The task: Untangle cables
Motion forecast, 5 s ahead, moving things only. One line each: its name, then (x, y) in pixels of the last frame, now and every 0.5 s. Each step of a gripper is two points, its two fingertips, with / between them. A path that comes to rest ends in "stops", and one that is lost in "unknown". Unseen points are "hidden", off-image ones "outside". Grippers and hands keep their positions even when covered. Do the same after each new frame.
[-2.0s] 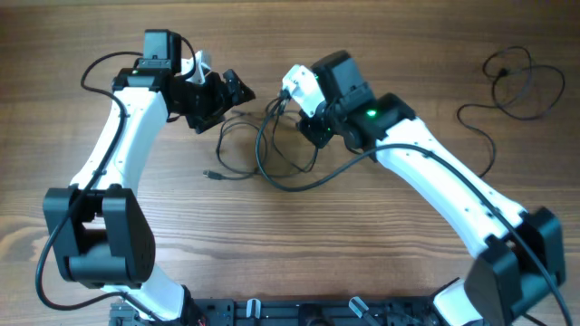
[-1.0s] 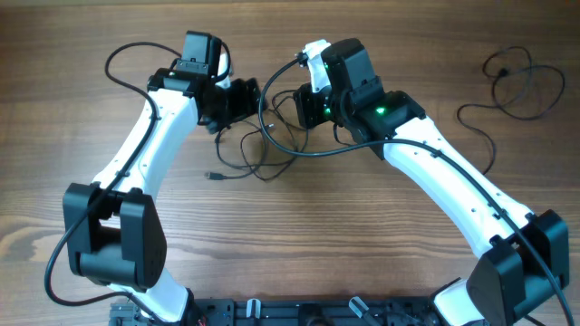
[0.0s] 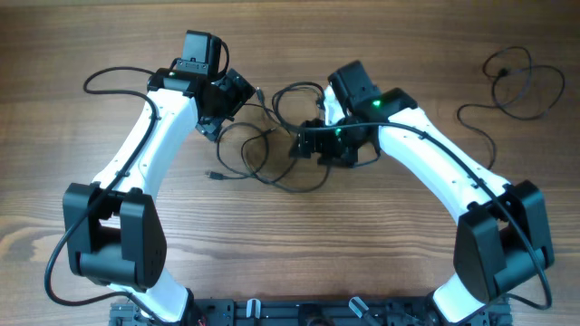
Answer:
black USB cable: (276, 149) (276, 148) (276, 148) (276, 148) (275, 137) (296, 113) (295, 82) (294, 67) (304, 59) (322, 50) (364, 59)
thin black cable: (269, 132) (269, 132) (269, 132) (269, 132) (269, 129) (273, 125) (273, 118) (273, 114) (273, 118) (273, 126) (276, 127)
robot's left gripper: (221, 124)/(247, 94) (204, 128)/(234, 97) (204, 128)/(234, 97) (204, 128)/(234, 97) (204, 128)/(234, 97) (206, 126)/(236, 95) (265, 111)/(287, 98) (291, 119)/(298, 114) (262, 122)/(262, 122) (222, 131)/(249, 111) (219, 133)/(252, 110)
robot's right gripper: (290, 154)/(318, 163) (260, 178)/(283, 211) (274, 176)/(286, 206) (288, 192)/(291, 202) (301, 147)/(301, 147) (304, 95)/(304, 95) (304, 48)/(305, 48) (304, 44)/(304, 44) (308, 30)/(308, 30) (364, 1)/(365, 0) outside

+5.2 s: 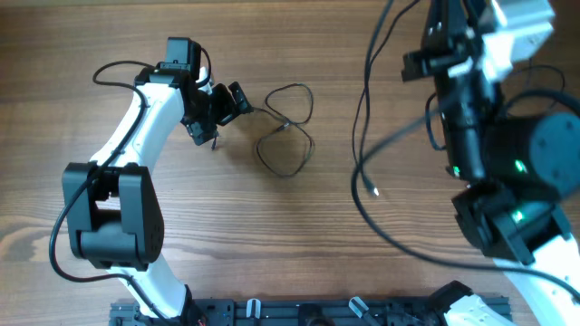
black USB cable: (381, 63) (444, 68) (444, 109) (446, 114) (448, 119) (450, 120) stops
robot's left gripper: (219, 132)/(252, 110) (219, 132)/(252, 109) (219, 132)/(252, 110) (219, 132)/(252, 110) (219, 132)/(252, 109) (219, 132)/(252, 110) (219, 132)/(252, 109) (219, 132)/(252, 109) (192, 119)/(216, 87) (166, 123)/(184, 86) (166, 123)/(184, 86)
robot's right gripper: outside outside (436, 82)/(436, 82) (385, 101)/(398, 106) (382, 104)/(401, 107) (415, 121)/(455, 126) (379, 72)/(418, 83) (287, 89)/(323, 88) (261, 106)/(296, 99) (220, 101)/(238, 98) (215, 122)/(233, 124)

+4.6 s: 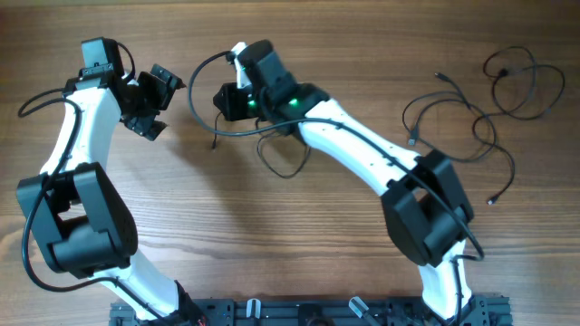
thin black cable: (277, 128) (277, 128) (282, 128) (295, 129) (302, 127) (302, 123) (302, 122) hidden hidden hidden hidden
robot's right gripper: (216, 102)/(220, 101) (214, 122)/(232, 125) (214, 132)/(215, 132) (274, 138)/(279, 136) (266, 147)/(293, 129) (239, 144)/(265, 127) (259, 137)/(269, 132) (266, 145)/(278, 141) (252, 127)/(252, 127) outside (474, 16)/(478, 17)

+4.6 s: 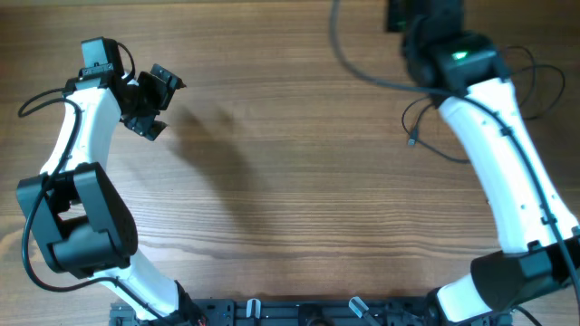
black USB cable: (452, 121) (452, 121) (452, 121) (453, 122) (455, 122) (462, 125) (449, 126) (449, 126) (455, 128) (457, 130) (459, 131)
thin black cable: hidden hidden hidden (425, 103) (433, 106) (440, 113) (430, 115) (430, 115) (435, 117) (439, 118) (440, 118)
robot's right gripper: outside (457, 35)/(467, 37) (402, 61)/(443, 67) (332, 84)/(367, 90) (338, 118)/(376, 121) (393, 112)/(431, 122) (369, 106)/(405, 113) (359, 109)/(395, 111) (387, 109)/(425, 114) (406, 79)/(451, 84) (412, 94)/(459, 99)

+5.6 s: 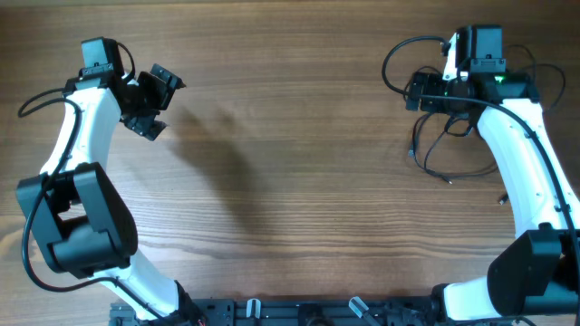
robot's left gripper: (166, 123)/(184, 86) (166, 123)/(184, 86) (168, 120)/(187, 84) (176, 95)/(200, 59) (186, 122)/(217, 92) (200, 125)/(236, 111) (191, 168)/(229, 163) (187, 200)/(225, 193) (168, 176)/(213, 177) (153, 173)/(202, 173) (153, 172)/(202, 173)

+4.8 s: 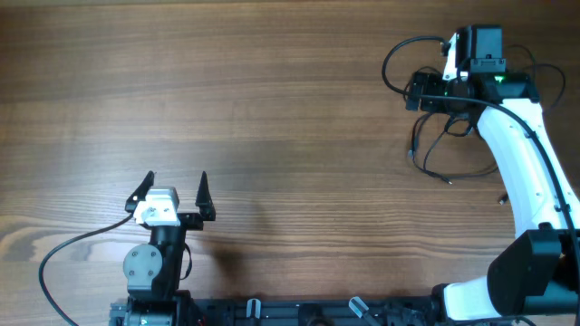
robot's right gripper: (413, 94)/(459, 99) (413, 94)/(459, 99) (413, 94)/(459, 99) (428, 78)/(480, 84) (457, 73)/(518, 80) (442, 191)/(497, 197) (439, 195)/(492, 201) (470, 156)/(532, 156) (439, 156)/(491, 156) (421, 165)/(468, 165) (421, 165)/(468, 165)

